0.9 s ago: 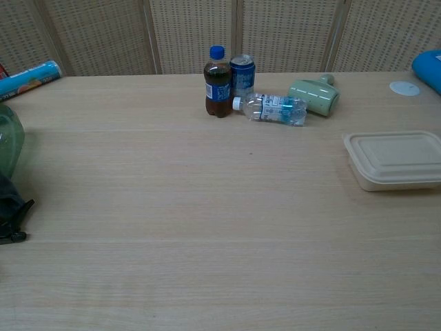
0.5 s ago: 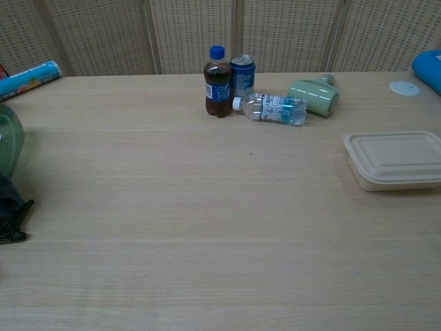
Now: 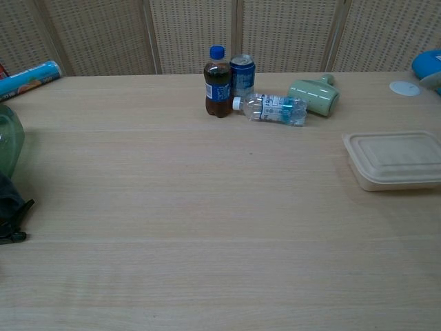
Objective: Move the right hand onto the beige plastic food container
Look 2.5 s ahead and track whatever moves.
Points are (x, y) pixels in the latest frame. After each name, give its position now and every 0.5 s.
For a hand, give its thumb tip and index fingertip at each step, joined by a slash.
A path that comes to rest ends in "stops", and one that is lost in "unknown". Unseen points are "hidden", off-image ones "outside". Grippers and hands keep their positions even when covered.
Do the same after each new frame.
beige plastic food container: (400, 160) (400, 160) (406, 161) (397, 155) (398, 153) (415, 132)
right robot hand: (440, 141)/(418, 84) (430, 166)/(385, 107) (431, 188)/(384, 127) (417, 182)/(373, 122) (412, 177)/(379, 120) (432, 148)/(410, 89)

